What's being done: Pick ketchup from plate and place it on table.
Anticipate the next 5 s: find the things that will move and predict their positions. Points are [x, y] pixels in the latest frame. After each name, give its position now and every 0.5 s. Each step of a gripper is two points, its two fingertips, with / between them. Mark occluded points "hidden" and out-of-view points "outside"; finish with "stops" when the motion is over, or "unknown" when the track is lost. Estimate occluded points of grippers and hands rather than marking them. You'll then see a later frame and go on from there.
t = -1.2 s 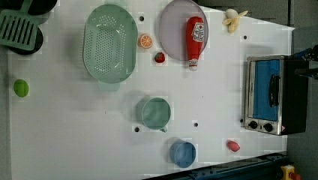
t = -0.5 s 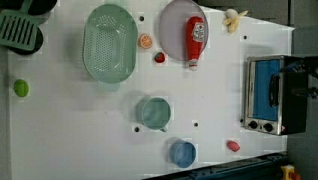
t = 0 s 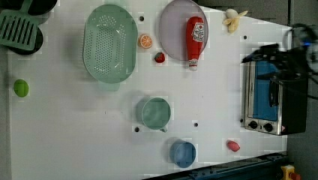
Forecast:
red ketchup bottle: [195, 40] [195, 40] [195, 40] [195, 40] [193, 38] [197, 37] [223, 43] [267, 51] [262, 69] [239, 78] [216, 86]
black robot gripper: [241, 62]/[257, 77] [220, 56]/[236, 65] [199, 52]/[216, 56] [184, 48]/[199, 52] [181, 41]/[194, 45] [188, 41]/[197, 43] [213, 46]/[221, 48] [252, 51]/[261, 56] [252, 66]/[261, 75] [240, 72]/[251, 82] [228, 78]/[241, 89]

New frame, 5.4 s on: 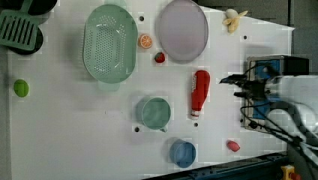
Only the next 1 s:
black robot gripper: [220, 82]/[234, 94] [264, 73]/[277, 85] [305, 66]/[316, 78]

